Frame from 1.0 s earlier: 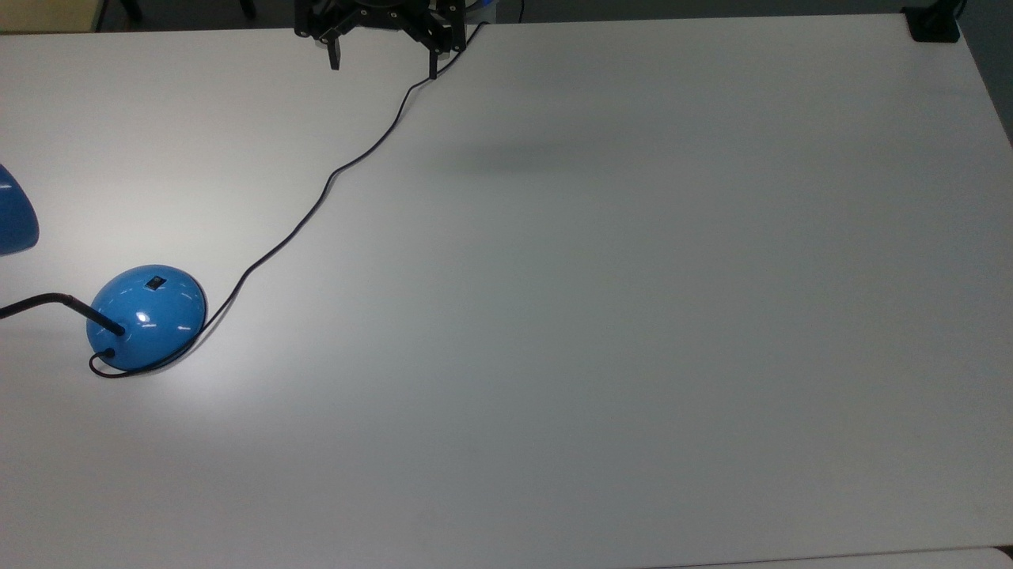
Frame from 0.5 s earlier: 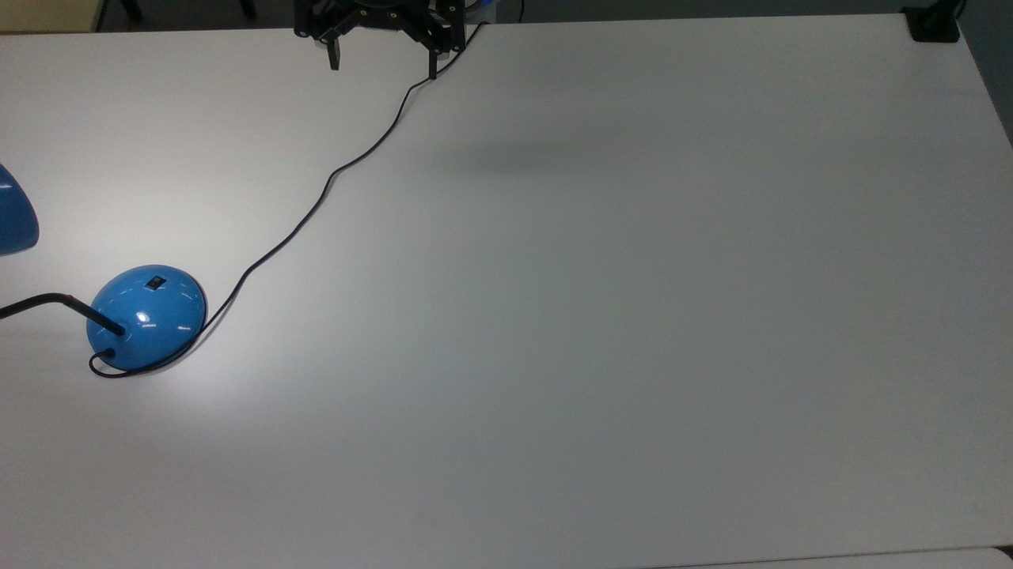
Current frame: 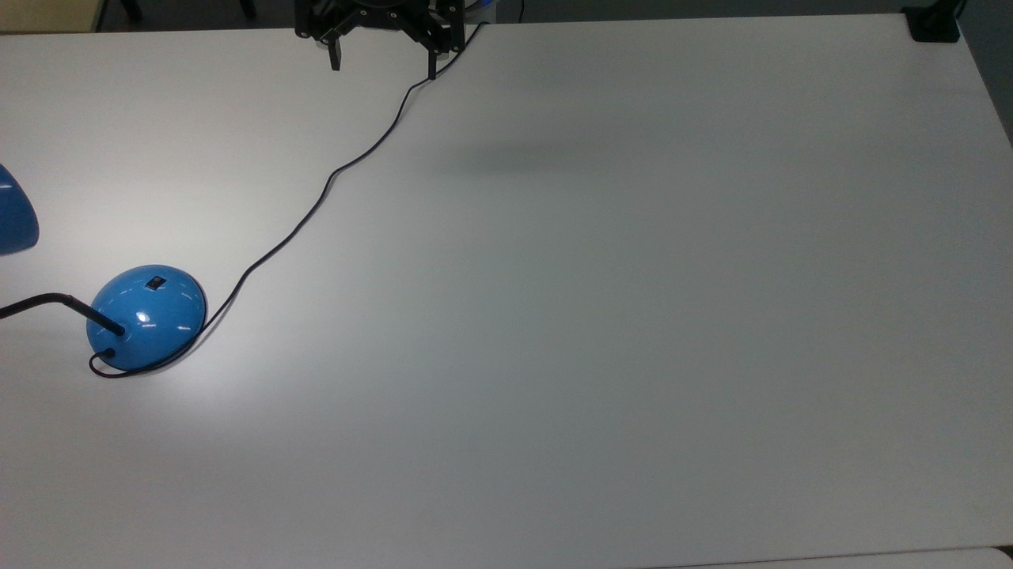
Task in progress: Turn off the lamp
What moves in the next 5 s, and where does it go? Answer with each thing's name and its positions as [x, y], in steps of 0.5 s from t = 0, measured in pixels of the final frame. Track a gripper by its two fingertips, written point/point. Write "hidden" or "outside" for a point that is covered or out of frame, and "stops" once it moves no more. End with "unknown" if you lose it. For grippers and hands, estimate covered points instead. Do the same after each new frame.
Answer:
gripper: [341, 61]/[429, 69] [365, 72]/[405, 74] [385, 74]/[386, 74] [385, 74]/[386, 74] [385, 74]/[386, 74] [385, 75]/[386, 75] [366, 74]/[366, 74] [314, 73]/[314, 73] [258, 87]/[259, 87] [208, 125]/[209, 125] [169, 188]/[169, 188]

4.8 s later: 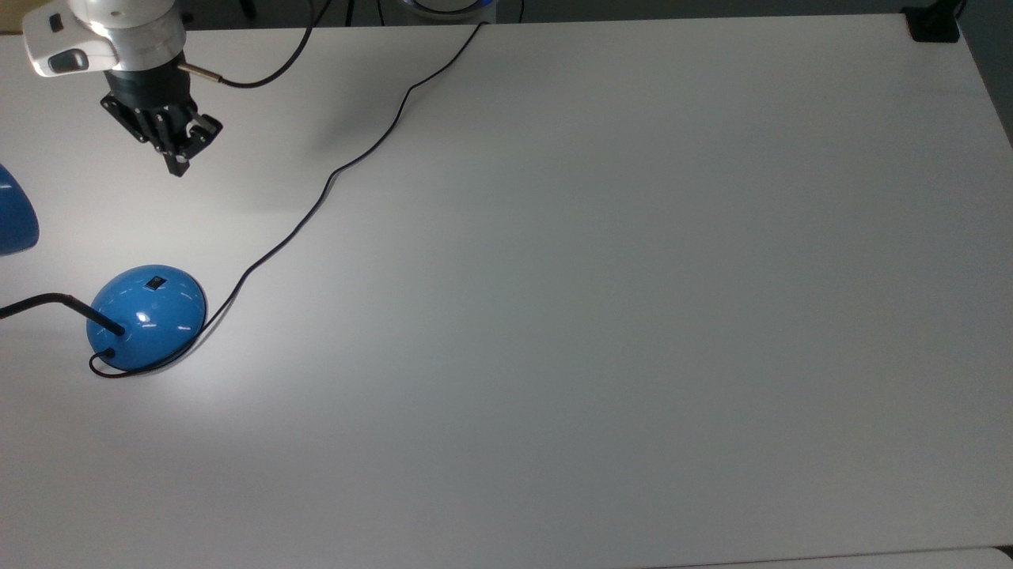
gripper: [179, 169]/[179, 169] [152, 225]/[153, 225] [145, 248]/[146, 248] [153, 258]/[154, 258] [154, 266]/[155, 266] [159, 277]/[160, 278] [159, 277]/[160, 278] [162, 276]/[163, 276] [179, 256]/[179, 256] [233, 197]/[234, 197] [362, 129]/[363, 129]

